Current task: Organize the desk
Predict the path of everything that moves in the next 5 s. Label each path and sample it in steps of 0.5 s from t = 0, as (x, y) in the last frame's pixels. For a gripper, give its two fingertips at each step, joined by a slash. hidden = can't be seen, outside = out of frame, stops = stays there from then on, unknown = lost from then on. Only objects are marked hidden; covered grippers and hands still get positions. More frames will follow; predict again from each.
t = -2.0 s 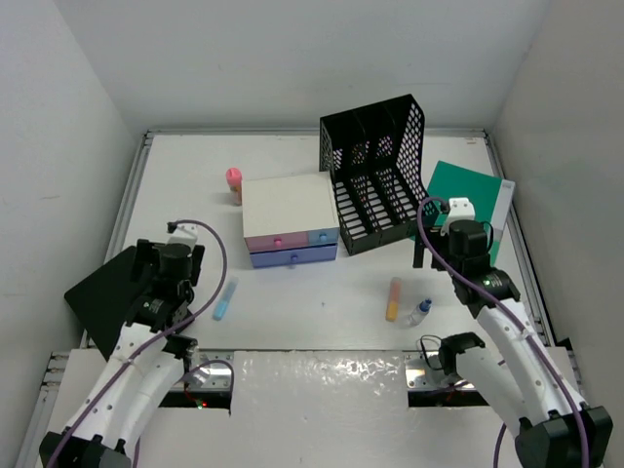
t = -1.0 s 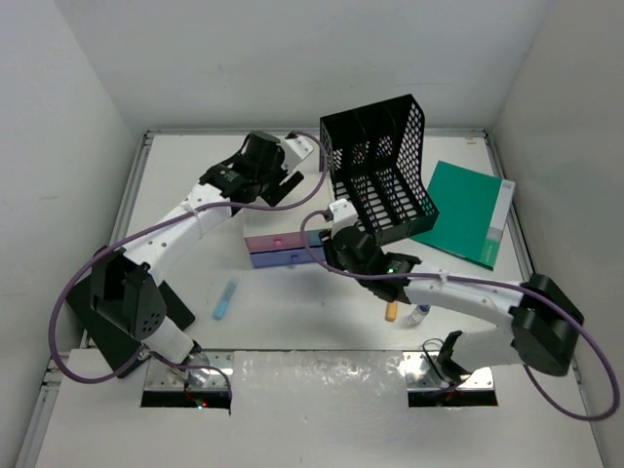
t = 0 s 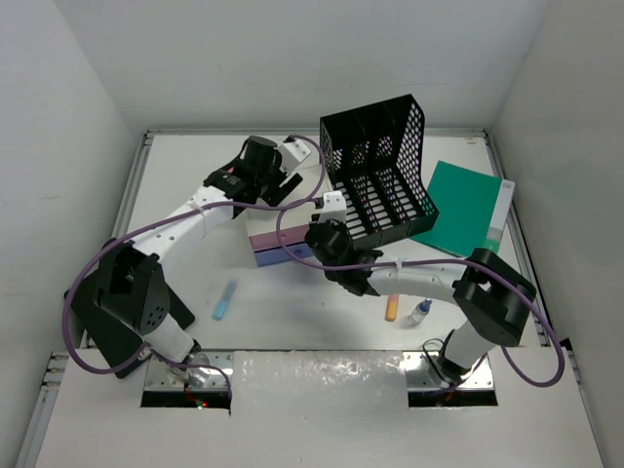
small light blue drawer: (326, 228) (326, 227) (326, 227) (326, 224) (326, 223) (326, 223) (326, 224) (331, 236) (336, 245) stops
robot's left gripper: (257, 168)/(277, 189) (258, 169)/(278, 190) (258, 167)/(278, 189) (260, 166)/(280, 187) (260, 165)/(280, 186) (260, 165)/(280, 186) (260, 164)/(280, 185) (259, 163)/(279, 184) (259, 162)/(279, 183) (253, 161)/(276, 184) (219, 157)/(248, 181)
robot's right gripper: (321, 226)/(328, 224) (325, 223)/(326, 223) (325, 231)/(329, 230) (322, 226)/(330, 224) (322, 225)/(329, 223) (324, 224)/(328, 223) (325, 228)/(330, 227) (336, 259)/(340, 258) (347, 271)/(382, 258) (378, 276)/(407, 270) (381, 293)/(404, 289)

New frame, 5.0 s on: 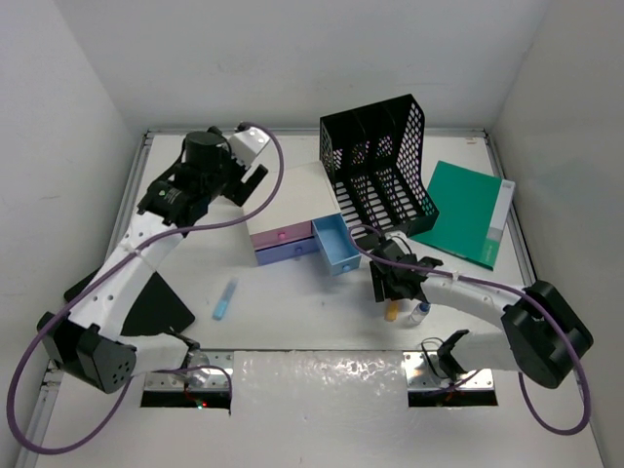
orange highlighter: (393, 299) (384, 298) (396, 263) (351, 224) (339, 240) (326, 245) stops
robot's left gripper: (218, 157)/(247, 181) (205, 176)/(233, 201) (201, 188)/(228, 214) (202, 248)/(223, 273) (220, 267)/(236, 291) (234, 270)/(237, 275) (217, 270)/(227, 285) (204, 290)/(221, 316) (209, 294)/(223, 319) (216, 298)/(219, 304) (233, 217)/(238, 224)
robot's right gripper: (381, 293)/(404, 289) (380, 286)/(382, 286) (390, 246)/(395, 246) (333, 212)/(337, 211) (324, 230)/(337, 222) (323, 229)/(343, 217) (331, 225)/(353, 212) (336, 225)/(359, 211) (343, 227)/(366, 214) (341, 232)/(363, 218) (331, 234)/(352, 218)

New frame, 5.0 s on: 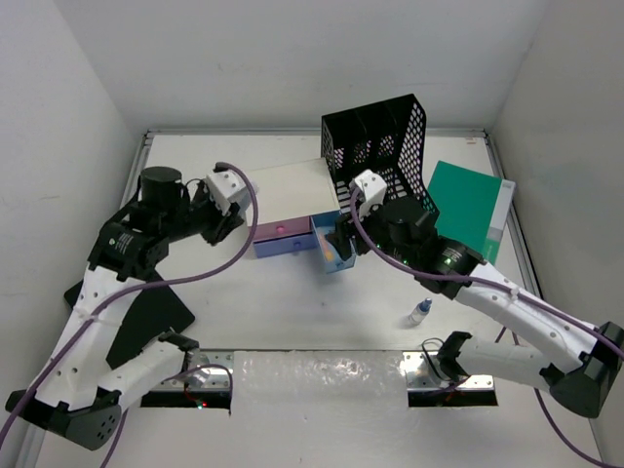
small light blue drawer: (333, 242) (333, 242) (333, 242) (333, 242) (333, 242) (333, 242) (333, 242) (332, 237) (330, 219) (326, 208) (326, 205)
orange highlighter: (326, 245) (326, 245) (326, 245) (326, 245) (326, 245) (326, 245) (326, 245) (324, 240) (322, 226) hidden hidden
blue highlighter: hidden (286, 217) (290, 216) (325, 201) (332, 232) (335, 243) (334, 244) (332, 238) (329, 224) hidden hidden
robot's left gripper: (239, 214)/(244, 221) (286, 228)/(287, 236) (286, 231)/(286, 240) (231, 165)/(264, 194) (223, 164)/(257, 183) (229, 168)/(260, 187) (231, 167)/(262, 186) (232, 164)/(263, 184) (236, 162)/(266, 183) (252, 165)/(273, 188) (261, 170)/(278, 196)
robot's right gripper: (326, 235)/(348, 218) (282, 243)/(290, 205) (275, 223)/(276, 217) (324, 188)/(329, 185) (332, 214)/(337, 212) (327, 232)/(347, 223) (336, 230)/(344, 226) (345, 262)/(350, 260) (336, 251)/(341, 249) (331, 232)/(335, 230) (324, 228)/(328, 225)

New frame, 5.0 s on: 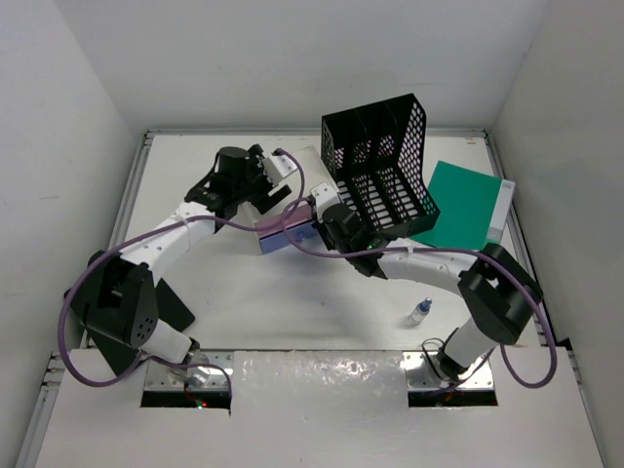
pink drawer: (285, 219) (285, 218) (285, 218) (284, 218) (281, 217) (280, 216) (284, 221) (292, 234) stops
robot's left gripper: (261, 170)/(278, 196) (261, 170)/(278, 196) (259, 172)/(278, 198) (218, 136)/(250, 155) (203, 151)/(236, 168) (203, 152)/(235, 169) (197, 152)/(230, 168) (204, 149)/(234, 162) (212, 134)/(239, 144) (200, 139)/(228, 148) (214, 146)/(239, 154)
robot's right gripper: (324, 227)/(328, 224) (322, 201)/(324, 199) (318, 199)/(322, 197) (282, 230)/(293, 223) (278, 215)/(285, 212) (280, 214)/(284, 213) (286, 226)/(289, 224) (299, 258)/(306, 254) (303, 270)/(326, 254) (377, 249)/(415, 238) (365, 259)/(400, 243)

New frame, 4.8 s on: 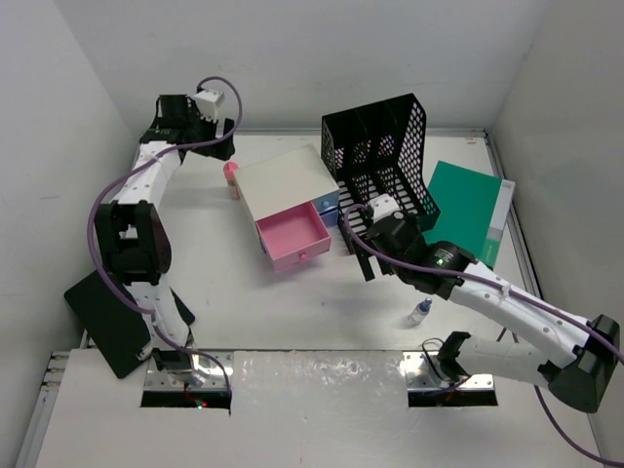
pink-capped tube: (232, 180) (231, 180) (229, 180) (228, 179) (217, 138) (228, 128) (271, 178) (275, 183) (277, 186) (292, 216) (298, 236)
robot's left gripper: (208, 141)/(235, 150) (221, 155)/(246, 163) (222, 174)/(240, 180) (227, 171)/(239, 175) (213, 131)/(226, 135) (217, 113)/(230, 124) (269, 171)/(278, 182) (271, 171)/(279, 182) (261, 164)/(282, 194) (215, 148)/(245, 172) (213, 164)/(243, 181)
robot's right gripper: (367, 260)/(403, 245) (366, 261)/(401, 246) (365, 259)/(400, 243) (365, 260)/(400, 244) (339, 242)/(368, 217) (292, 207)/(317, 171) (277, 209)/(298, 169) (272, 201)/(291, 166) (276, 197)/(285, 182) (304, 234)/(310, 219) (299, 229)/(313, 200)

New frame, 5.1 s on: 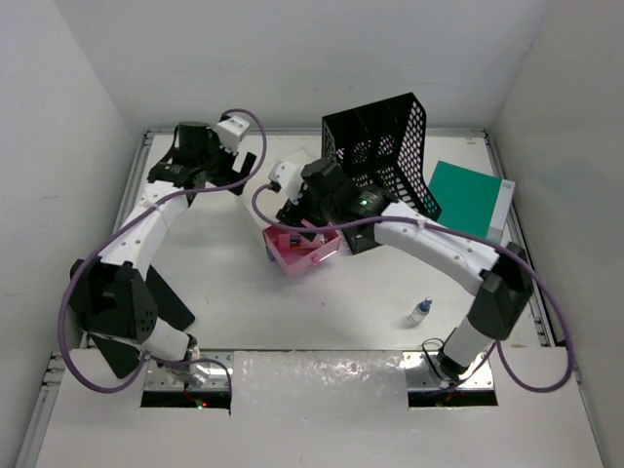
pink drawer: (301, 240) (300, 239) (296, 234) (289, 221) (289, 220) (289, 220) (289, 220) (287, 222) (284, 227) stops
wide purple-blue drawer: (304, 234) (304, 234) (304, 234) (303, 232) (303, 231) (303, 231) (303, 231) (306, 241) (306, 253) stops
robot's left gripper: (217, 161)/(247, 179) (225, 159)/(254, 177) (235, 156)/(263, 175) (243, 152)/(267, 172) (243, 150)/(267, 170) (244, 150)/(267, 170) (244, 150)/(268, 170) (237, 148)/(261, 167) (237, 148)/(261, 167) (235, 156)/(259, 175) (236, 163)/(260, 183)
robot's right gripper: (299, 223)/(315, 195) (329, 263)/(345, 251) (301, 257)/(314, 246) (285, 228)/(297, 218) (302, 238)/(310, 233) (299, 231)/(308, 226) (302, 231)/(304, 230) (312, 255)/(315, 253) (319, 286)/(344, 264) (391, 286)/(427, 274) (396, 314)/(429, 303)

